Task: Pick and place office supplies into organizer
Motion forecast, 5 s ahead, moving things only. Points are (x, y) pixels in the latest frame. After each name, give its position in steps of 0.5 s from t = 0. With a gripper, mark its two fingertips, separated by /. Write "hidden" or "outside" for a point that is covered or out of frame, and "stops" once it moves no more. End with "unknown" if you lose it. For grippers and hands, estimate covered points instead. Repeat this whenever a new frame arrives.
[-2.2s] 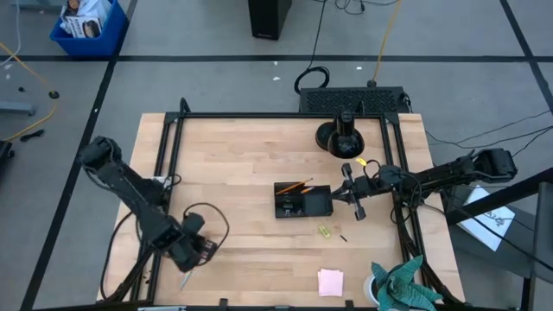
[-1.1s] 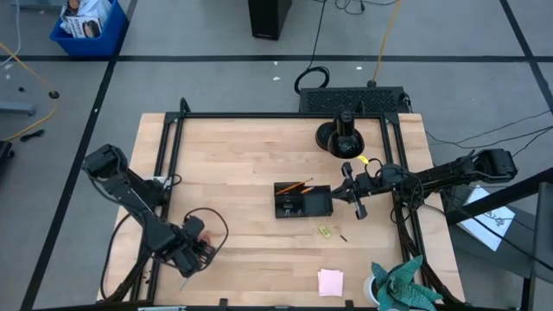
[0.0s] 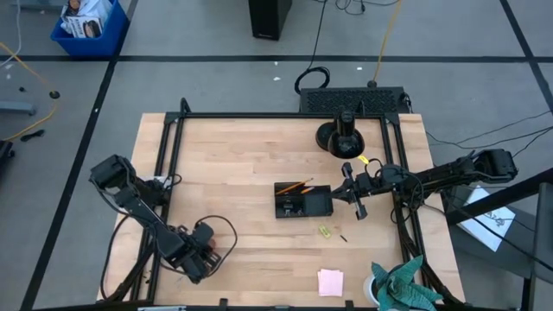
red-handled scissors: (208, 251) (234, 227) (260, 204) (286, 181) (292, 186) (299, 190) stops
robot's left gripper: (204, 244)/(209, 248) (228, 224)/(229, 226) (254, 206)/(254, 208) (285, 181)/(285, 182) (299, 183)/(299, 184) (301, 189)/(301, 191) (300, 190)/(300, 194) (299, 186)/(298, 195) (282, 184)/(282, 192) (267, 217)/(267, 217) (256, 206)/(256, 207)
robot's right gripper: (326, 194)/(326, 194) (326, 194)/(326, 194) (327, 193)/(327, 193) (326, 190)/(326, 190) (326, 190)/(326, 190) (326, 190)/(326, 190) (326, 190)/(326, 190) (326, 190)/(326, 190) (326, 193)/(326, 193) (323, 216)/(323, 216) (323, 236)/(322, 229)

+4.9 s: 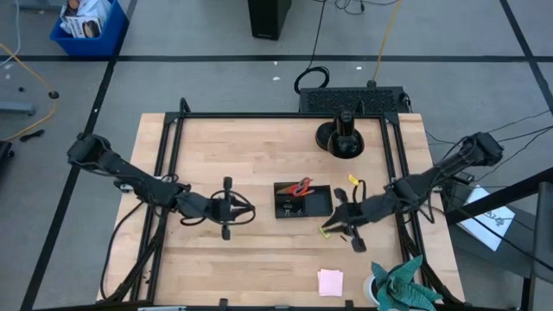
robot's right gripper: (323, 230)/(322, 227) (322, 255)/(320, 245) (319, 248)/(320, 238) (322, 239)/(324, 230) (322, 236)/(325, 228) (323, 238)/(326, 230) (323, 236)/(323, 235) (310, 233)/(310, 233) (294, 212)/(294, 211) (289, 212)/(289, 211) (280, 212)/(280, 211)

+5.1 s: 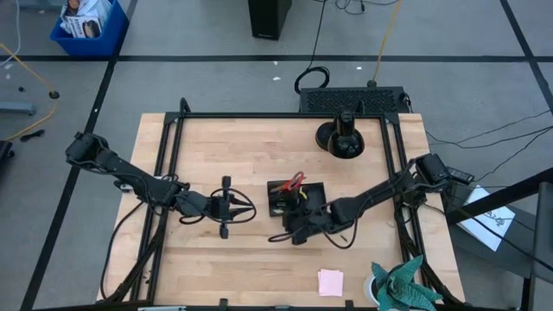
robot's right gripper: (280, 211)/(280, 210) (283, 213)/(283, 212) (278, 208)/(278, 207) (280, 206)/(281, 205) (281, 207)/(281, 205) (281, 206)/(281, 203) (299, 229)/(299, 226) (317, 216)/(317, 216) (319, 204)/(319, 204) (321, 209)/(321, 209) (318, 211)/(318, 211)

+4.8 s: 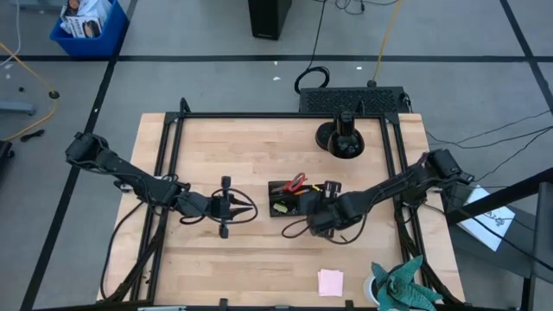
pink sticky notes: (330, 282) (330, 282) (330, 282) (330, 282) (317, 274) hidden hidden (314, 256) stops
pink sticky notes: (330, 284) (330, 284) (330, 284) (330, 284) (317, 276) hidden hidden (314, 257) stops
robot's left gripper: (253, 205)/(253, 208) (252, 209)/(251, 212) (252, 209)/(252, 211) (251, 209)/(251, 211) (251, 209)/(251, 211) (251, 209)/(251, 211) (253, 221)/(253, 224) (273, 245)/(272, 247) (283, 244)/(283, 247) stops
robot's right gripper: (320, 206)/(320, 206) (325, 244)/(325, 244) (329, 273)/(329, 273) (332, 291)/(332, 291) (322, 274)/(322, 274) (316, 267)/(316, 267) (312, 265)/(312, 262) (319, 278)/(315, 263) (320, 270)/(317, 252) (314, 257)/(313, 240) (315, 260)/(313, 244)

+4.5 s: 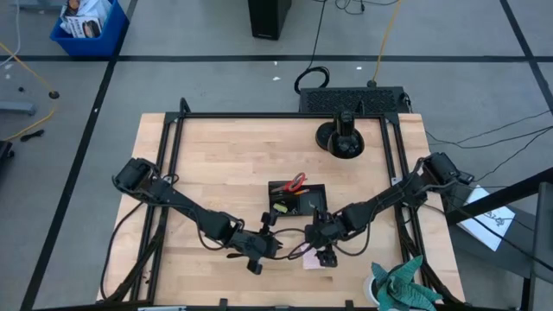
pink sticky notes: (314, 256) (314, 255) (313, 255) (316, 245) (318, 228) (316, 217) (314, 208) (312, 199) (313, 202) (312, 198) (312, 196)
pink sticky notes: (314, 257) (312, 258) (311, 259) (313, 249) stops
robot's left gripper: (283, 245)/(282, 247) (281, 244)/(281, 247) (279, 243)/(278, 245) (276, 240)/(275, 242) (275, 239)/(274, 242) (274, 238)/(273, 241) (274, 236)/(273, 239) (271, 238)/(270, 240) stops
robot's right gripper: (314, 257)/(313, 240) (315, 260)/(313, 244) (313, 248)/(313, 246) (315, 244)/(315, 244) (317, 228)/(317, 228) (319, 200)/(319, 200) (314, 191)/(314, 191) (313, 194)/(313, 194) (315, 195)/(315, 195) (314, 190)/(314, 190) (312, 189)/(312, 189)

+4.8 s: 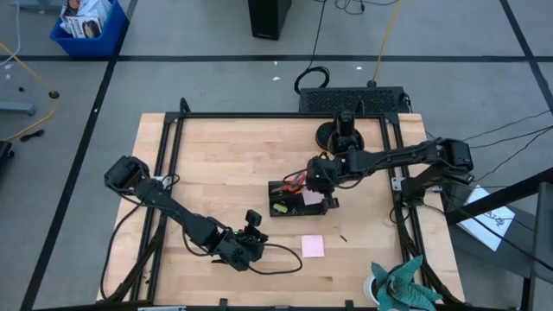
robot's right gripper: (313, 188)/(313, 188) (311, 191)/(311, 191) (309, 194)/(308, 187) (310, 195)/(309, 184) (314, 200)/(313, 188) (312, 252)/(308, 239) (315, 260)/(313, 248) (312, 261)/(311, 249) (316, 249)/(315, 240) (317, 245)/(317, 245) (314, 242)/(314, 242)

